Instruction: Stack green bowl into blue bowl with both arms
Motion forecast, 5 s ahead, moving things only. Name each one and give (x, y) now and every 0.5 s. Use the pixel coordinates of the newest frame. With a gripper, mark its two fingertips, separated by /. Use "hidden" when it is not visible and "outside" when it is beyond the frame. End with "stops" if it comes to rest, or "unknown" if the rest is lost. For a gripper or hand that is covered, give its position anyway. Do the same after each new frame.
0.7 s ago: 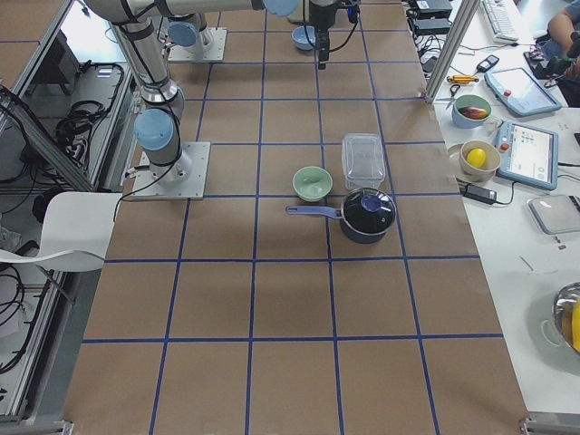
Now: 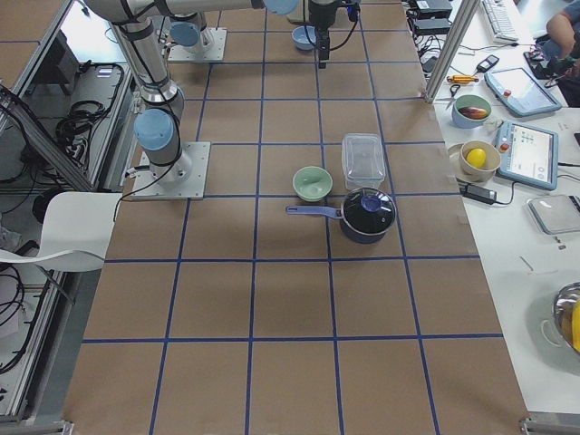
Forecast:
blue bowl: (305, 38) (305, 38) (305, 38) (306, 46) (307, 62) (308, 78) (308, 88) hidden hidden hidden hidden
left gripper: outside outside (307, 49)/(307, 44) (309, 56)/(309, 51) (311, 69)/(311, 65) (313, 85)/(313, 82) (314, 95)/(314, 92) outside outside outside outside
right gripper: (322, 69)/(323, 64) (322, 69)/(323, 64) (322, 69)/(323, 64) (322, 69)/(323, 64) (322, 69)/(323, 64) (322, 69)/(323, 64) (319, 86)/(321, 81) (314, 123)/(316, 118) (308, 161)/(312, 155) (303, 186)/(307, 180) (299, 192)/(302, 187)

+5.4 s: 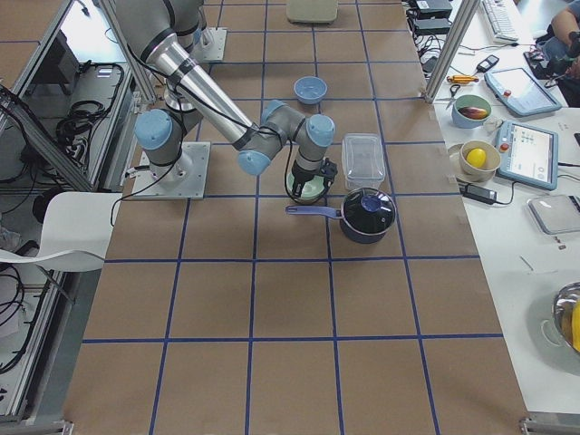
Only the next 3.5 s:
green bowl: (306, 185) (306, 175) (317, 125) (317, 107) (314, 99) (311, 90) stops
right gripper: (295, 197)/(298, 192) (303, 189)/(305, 186) (315, 142)/(317, 138) (317, 122)/(319, 118) (316, 112)/(317, 107) (315, 101)/(316, 96) (319, 86)/(320, 81) (325, 70)/(327, 65)

